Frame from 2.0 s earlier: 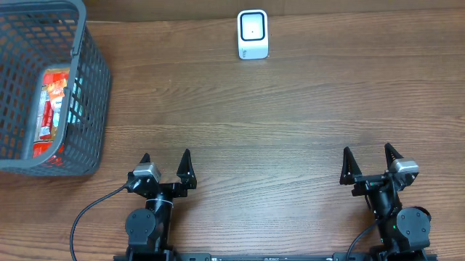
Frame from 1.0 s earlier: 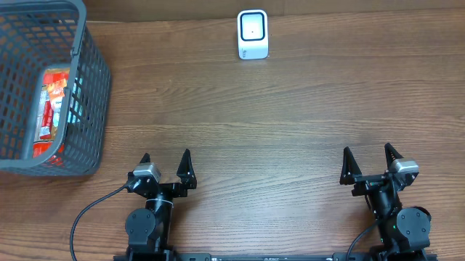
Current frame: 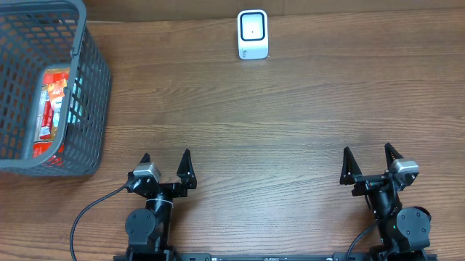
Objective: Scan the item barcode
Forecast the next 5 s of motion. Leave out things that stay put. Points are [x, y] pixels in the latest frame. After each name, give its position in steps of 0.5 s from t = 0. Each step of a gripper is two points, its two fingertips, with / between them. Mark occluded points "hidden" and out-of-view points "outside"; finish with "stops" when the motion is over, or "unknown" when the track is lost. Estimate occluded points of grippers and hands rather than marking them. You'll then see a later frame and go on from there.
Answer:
robot's left gripper: [149, 155]/[184, 152] [149, 155]/[184, 152] [149, 155]/[184, 152] [149, 155]/[184, 152] [149, 155]/[184, 152] [149, 155]/[184, 152] [155, 155]/[190, 154] [159, 174]/[196, 175] [154, 169]/[194, 165] [120, 104]/[169, 103] [10, 72]/[59, 52]

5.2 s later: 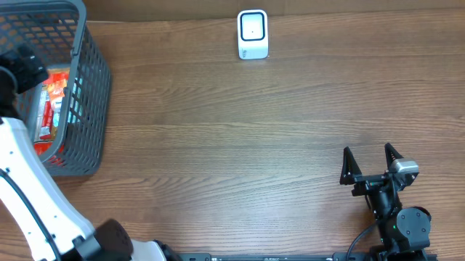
teal wipes packet: [62, 103] [62, 103] [62, 103] [62, 103] [62, 103] [62, 103] [43, 77] [67, 59] [131, 48] [254, 90] [287, 123]
small orange tissue pack: [58, 95] [58, 95] [58, 95] hidden hidden hidden [35, 67] [57, 50] [121, 41] [254, 82] hidden
robot's left gripper: outside/[27, 62] [14, 97]/[52, 82] [49, 102]/[80, 91] [64, 114]/[93, 102] [67, 114]/[86, 106] [66, 113]/[83, 107] [39, 89]/[57, 82] [8, 47]/[33, 39] [118, 56]/[145, 55] [237, 92]/[259, 98] [276, 130]/[295, 134]

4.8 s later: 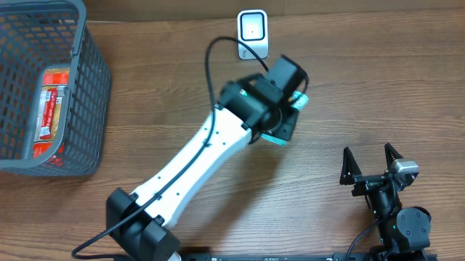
teal wipes packet: [286, 118] [290, 129] [291, 138] stops
robot's left gripper: [268, 119]/[288, 125] [278, 138]/[297, 138] [279, 148]/[297, 148] [274, 150]/[309, 150] [280, 135]/[318, 140] [248, 110]/[288, 115] [103, 55]/[147, 41] outside/[28, 63] [1, 104]/[40, 87] [29, 115]/[63, 105] [39, 127]/[70, 117]

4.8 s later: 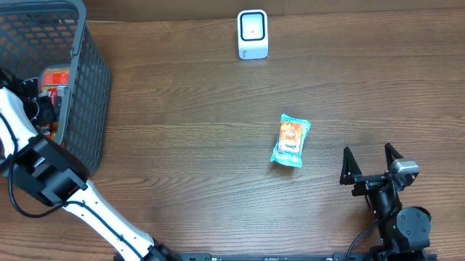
red-ended spaghetti packet: [53, 116] [53, 115] [38, 95] [23, 75] [32, 53] [106, 60] [173, 97] [211, 138] [203, 145] stops
robot's left gripper: [35, 125]/[67, 115] [48, 124]/[68, 117] [55, 119]/[58, 118] [43, 106]/[46, 104] outside/[0, 38] [116, 66]/[121, 65] [195, 106]/[200, 106] [207, 144]/[211, 143] [200, 149]/[204, 149] [195, 150]/[203, 149] [177, 150]/[210, 147]

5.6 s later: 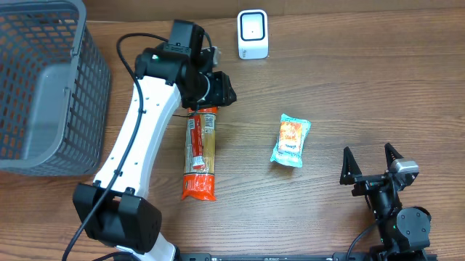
small orange tissue pack: [290, 136] [290, 136] [290, 136] [290, 137] [289, 135] [270, 139] [261, 142] stops
robot's left gripper: [213, 101]/[232, 98] [262, 120]/[276, 121] [271, 134]/[280, 134] [277, 136]/[283, 136] [282, 136]/[282, 136] [269, 121]/[269, 121] [246, 126]/[251, 126] [250, 127]/[250, 127] [258, 126]/[258, 126] [257, 137]/[257, 137] [259, 137]/[259, 137]

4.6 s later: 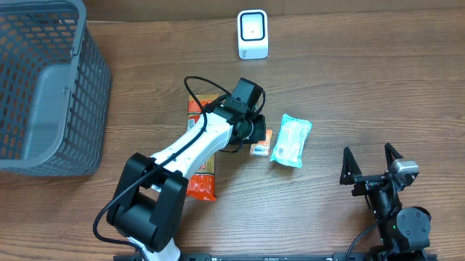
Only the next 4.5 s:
small orange tissue pack: [261, 142] [261, 142] [261, 142] [260, 143] [253, 142] [246, 143] [239, 144] [235, 144] stops
robot's left gripper: [256, 135]/[257, 135] [259, 137]/[259, 137] [258, 135]/[258, 135] [256, 139]/[256, 139] [245, 140]/[245, 140] [234, 144]/[234, 144] [219, 145]/[219, 145] [219, 119]/[225, 118] [245, 118]/[270, 121] [271, 132]/[287, 136]

